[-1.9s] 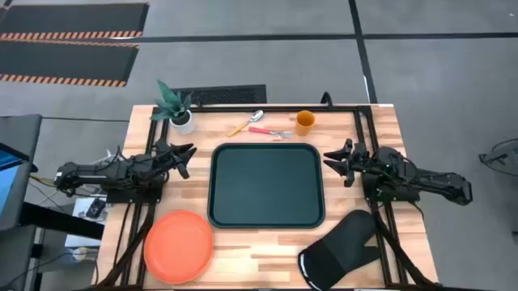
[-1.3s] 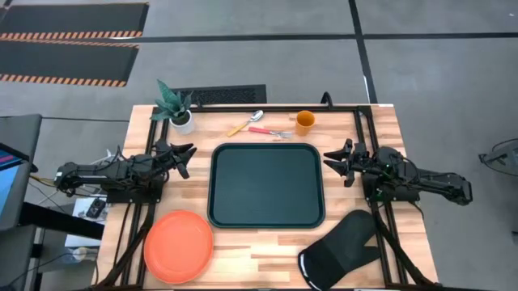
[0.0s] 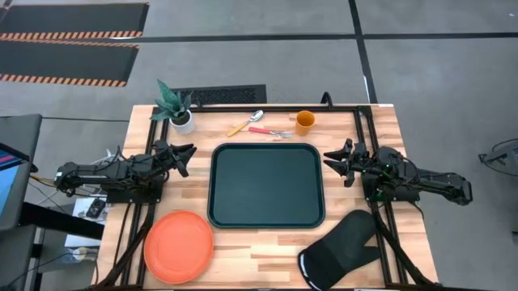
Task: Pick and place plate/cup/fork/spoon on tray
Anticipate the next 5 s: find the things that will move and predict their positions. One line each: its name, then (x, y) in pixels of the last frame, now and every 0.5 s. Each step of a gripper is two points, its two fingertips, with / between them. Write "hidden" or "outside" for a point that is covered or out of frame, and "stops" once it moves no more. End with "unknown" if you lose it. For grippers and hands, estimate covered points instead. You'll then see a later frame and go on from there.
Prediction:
orange plate: (179, 247) (179, 247) (179, 247) (179, 247) (179, 247) (179, 247) (179, 247) (179, 247) (181, 251) (204, 249) (229, 201)
robot's left gripper: (194, 145)/(196, 148) (195, 145)/(196, 146) (192, 139)/(192, 140) (192, 138)/(185, 140) (204, 168)/(207, 175) (194, 200)/(197, 210) (184, 206)/(187, 216) (180, 209)/(182, 217) (177, 221)/(177, 221) (185, 227)/(185, 227) (209, 175)/(209, 175)
robot's right gripper: (323, 161)/(323, 154) (324, 157)/(324, 153) (324, 156)/(323, 154) (340, 136)/(337, 133) (324, 138)/(325, 130) (310, 149)/(311, 141) (297, 159)/(297, 151) (291, 165)/(290, 158) (291, 165)/(290, 158) (290, 164)/(290, 158) (266, 162)/(268, 155)

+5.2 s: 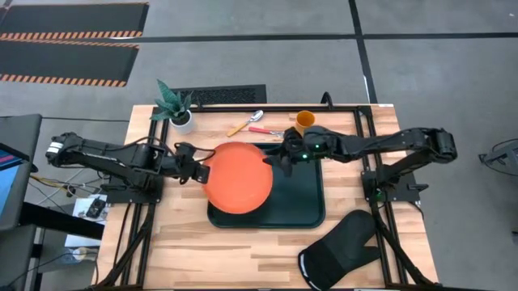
orange plate: (237, 178) (240, 172) (243, 171) (247, 186) (242, 193) stops
robot's left gripper: (207, 170)/(207, 170) (208, 166)/(208, 166) (211, 165)/(214, 167) (206, 168)/(215, 175) (204, 161)/(213, 166) (204, 160)/(213, 166) stops
robot's right gripper: (263, 160)/(266, 152) (260, 162)/(263, 157) (265, 157)/(265, 157) (268, 171)/(268, 171) (260, 176)/(260, 176) (257, 179)/(258, 179) (258, 181)/(263, 178) (267, 162)/(273, 158) (301, 122)/(311, 119) (314, 110)/(325, 108) (308, 121)/(317, 119)

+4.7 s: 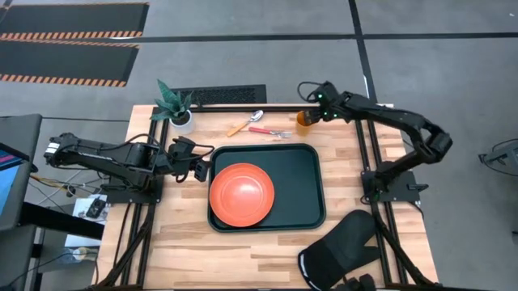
orange cup: (304, 123) (306, 123) (288, 125) (258, 129) (240, 144) (228, 153) stops
robot's left gripper: (204, 156)/(213, 162) (204, 157)/(213, 162) (204, 158)/(213, 163) (196, 161)/(205, 166) (191, 163)/(200, 167) (190, 163)/(200, 168) (190, 162)/(200, 167) (190, 161)/(200, 166) stops
robot's right gripper: (309, 116)/(320, 113) (311, 122)/(314, 121) (307, 111)/(307, 111) (258, 125)/(258, 124) (232, 139)/(232, 139) (230, 144)/(231, 144) (230, 145)/(231, 144) (228, 147)/(233, 141) (229, 135)/(234, 128) (273, 112)/(279, 107) (287, 123)/(294, 121)

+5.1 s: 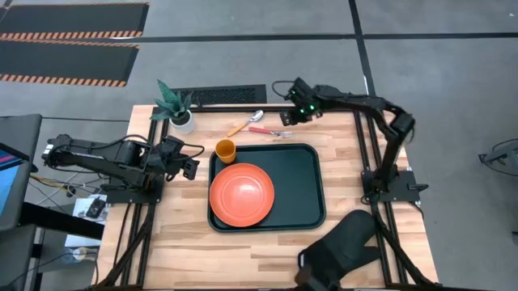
fork with pink handle: (270, 132) (270, 132) (268, 132) (276, 120) (287, 136) (290, 163) (294, 189) (287, 193) stops
robot's right gripper: (287, 124)/(295, 122) (286, 131)/(293, 130) (285, 134)/(289, 134) (291, 128)/(291, 128) (307, 134)/(307, 134) (307, 159)/(307, 159) (304, 171)/(304, 171) (302, 171)/(301, 171) (300, 171)/(298, 168) (290, 181)/(289, 174) (293, 164)/(296, 158)

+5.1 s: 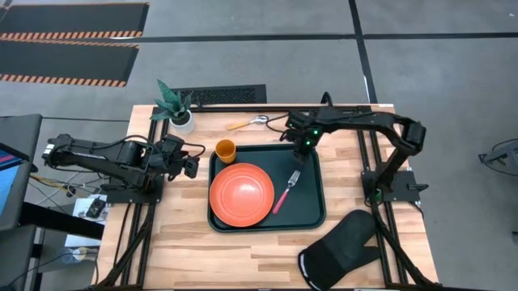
fork with pink handle: (286, 192) (286, 192) (286, 192) (287, 191) (288, 190) (289, 189) (294, 181) (296, 190) (296, 194) stops
robot's right gripper: (295, 164)/(299, 158) (295, 170)/(299, 165) (293, 172)/(297, 166) (295, 175)/(299, 170) (296, 175)/(297, 172) (300, 169)/(300, 169) (301, 155)/(301, 154) (299, 166)/(299, 166) (297, 171)/(297, 171) (292, 170)/(292, 169) (291, 168)/(290, 167)

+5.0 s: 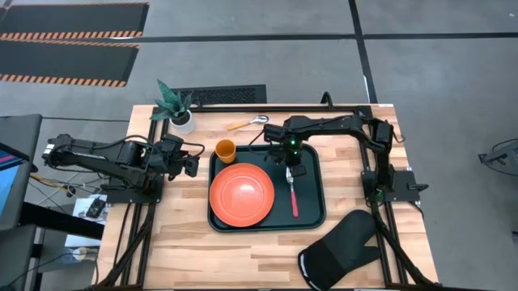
spoon with yellow handle: (248, 123) (248, 123) (248, 123) (248, 123) (248, 123) (248, 123) (248, 123) (248, 124) (251, 118) (257, 125) (264, 137)
robot's left gripper: (189, 152)/(200, 157) (189, 152)/(200, 157) (189, 152)/(200, 157) (190, 152)/(200, 157) (222, 120)/(230, 125) (251, 111)/(256, 121) (246, 116)/(251, 126) (245, 123)/(247, 128) (246, 126)/(246, 127) (263, 124)/(263, 125) (268, 145)/(267, 145)
robot's right gripper: (291, 168)/(290, 167) (290, 169)/(289, 166) (284, 155)/(284, 150) (266, 124)/(268, 114) (287, 122)/(290, 112) (308, 126)/(312, 115) (314, 127)/(318, 117) (314, 127)/(317, 117) (315, 128)/(319, 118) (319, 128)/(321, 116) (317, 121)/(318, 105)

